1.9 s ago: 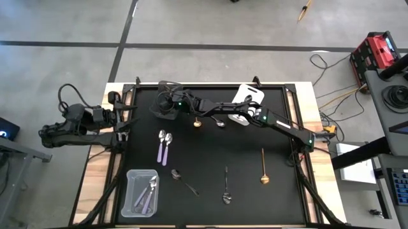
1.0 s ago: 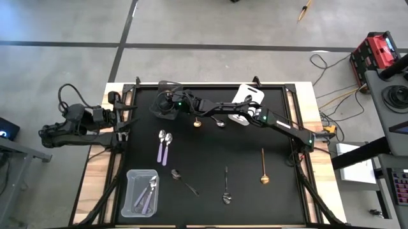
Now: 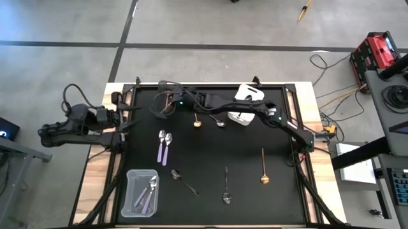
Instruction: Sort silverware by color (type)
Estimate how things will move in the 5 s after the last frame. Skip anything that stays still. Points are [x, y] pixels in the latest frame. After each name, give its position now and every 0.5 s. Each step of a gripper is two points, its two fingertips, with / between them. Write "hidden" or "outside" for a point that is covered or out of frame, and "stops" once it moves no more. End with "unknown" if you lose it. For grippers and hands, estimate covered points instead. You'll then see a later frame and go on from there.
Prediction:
left gripper: [142, 108]/[141, 121] [154, 108]/[155, 121] [166, 107]/[168, 120] [170, 110]/[170, 123] [171, 116]/[173, 131] [173, 116]/[174, 132] [177, 119]/[178, 133] [191, 131]/[189, 143] [204, 145]/[198, 156] [215, 167]/[204, 178] [225, 180]/[216, 189]
right gripper: [165, 101]/[175, 101] [180, 114]/[190, 113] [194, 127]/[205, 126] [201, 139]/[213, 137] [207, 144]/[219, 142] [217, 148]/[229, 146] [217, 158]/[229, 156] [221, 165]/[232, 159] [227, 170]/[236, 159] [238, 166]/[247, 152] [242, 164]/[253, 148]

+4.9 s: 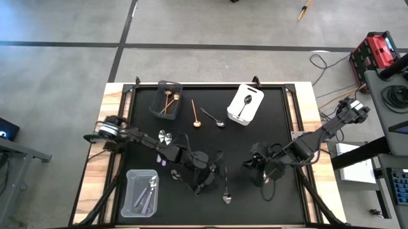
black spoon: [226, 188] [226, 188] [226, 188] [228, 185] [228, 184] [226, 182] [227, 178] stops
left gripper: [224, 179]/[215, 189] [229, 183]/[220, 190] [229, 184]/[224, 188] [229, 182]/[226, 183] [229, 180]/[227, 182] [228, 178]/[225, 179] [229, 174]/[226, 175] [229, 173]/[226, 175] [231, 171]/[222, 178] [231, 162]/[218, 174] [226, 149]/[214, 160]
right gripper: [242, 164]/[252, 149] [243, 163]/[255, 146] [243, 162]/[257, 145] [242, 161]/[257, 144] [242, 161]/[257, 144] [242, 160]/[257, 144] [242, 160]/[257, 143] [241, 160]/[257, 143] [239, 159]/[257, 141] [237, 162]/[253, 145] [225, 186]/[235, 171]

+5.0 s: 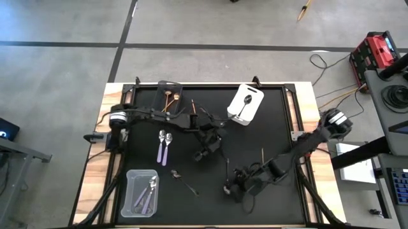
black spoon: [228, 177] [227, 177] [228, 172] [230, 166] [230, 162] [229, 162] [229, 162] [228, 162] [227, 158] [226, 149] [226, 134]
left gripper: [226, 149]/[214, 160] [208, 144]/[197, 154] [196, 142]/[185, 150] [201, 141]/[193, 152] [216, 151]/[208, 162] [224, 156]/[216, 166] [229, 159]/[222, 168] [232, 162]/[227, 168] [231, 160]/[229, 162] [230, 150]/[228, 152] [228, 133]/[227, 135]
right gripper: [225, 186]/[235, 171] [221, 187]/[227, 180] [225, 182]/[229, 179] [230, 178]/[235, 173] [238, 167]/[245, 156] [241, 162]/[250, 149] [242, 158]/[254, 145] [243, 155]/[257, 143] [240, 154]/[256, 143] [236, 151]/[256, 144] [235, 146]/[255, 140]

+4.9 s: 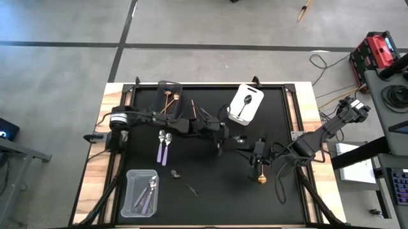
black spoon: [228, 137] [219, 121] [211, 104] [211, 104] [211, 104] [211, 104] [211, 104] [210, 105] [211, 104] [215, 100] [219, 96]
left gripper: [230, 136]/[229, 139] [220, 120]/[220, 122] [209, 104]/[211, 106] [209, 104]/[211, 106] [209, 104]/[211, 106] [209, 104]/[211, 106] [209, 104]/[211, 106] [208, 104]/[211, 107] [205, 103]/[210, 109] [196, 103]/[201, 113] [187, 104]/[191, 117]
right gripper: [235, 149]/[255, 143] [236, 132]/[256, 128] [237, 114]/[257, 113] [225, 106]/[241, 106] [218, 101]/[228, 102] [216, 99]/[221, 102] [216, 99]/[220, 102] [216, 99]/[219, 101] [217, 98]/[219, 100] [219, 94]/[222, 96] [222, 90]/[225, 92]

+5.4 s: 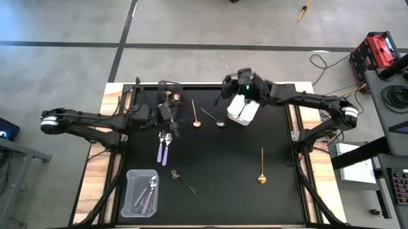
black spoon: [222, 93] [233, 94] [244, 94] [242, 98] [240, 100] stops
left gripper: [179, 104]/[183, 120] [174, 101]/[179, 116] [168, 97]/[175, 113] stops
right gripper: [224, 87]/[227, 88] [235, 86]/[238, 87] [246, 85]/[249, 86] [244, 90]/[247, 91] [242, 93]/[244, 94] [240, 95]/[242, 97] stops

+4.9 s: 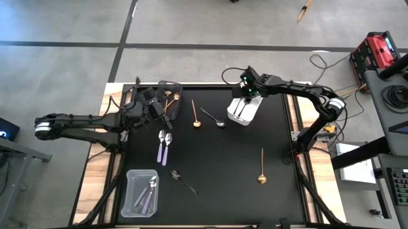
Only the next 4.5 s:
left gripper: [168, 97]/[174, 113] [168, 97]/[174, 113] [168, 97]/[174, 113] [170, 99]/[176, 114] [178, 107]/[182, 118] [179, 123]/[180, 135] [179, 144]/[173, 155] [179, 154]/[170, 163] [179, 156]/[168, 163] [178, 158]/[166, 162]
right gripper: [240, 97]/[242, 98] [238, 97]/[245, 99] [234, 97]/[248, 99] [230, 101]/[245, 101] [225, 114]/[237, 110] [222, 122]/[234, 116] [221, 125]/[233, 119] [221, 125]/[233, 119] [222, 124]/[233, 117] [223, 122]/[234, 115]

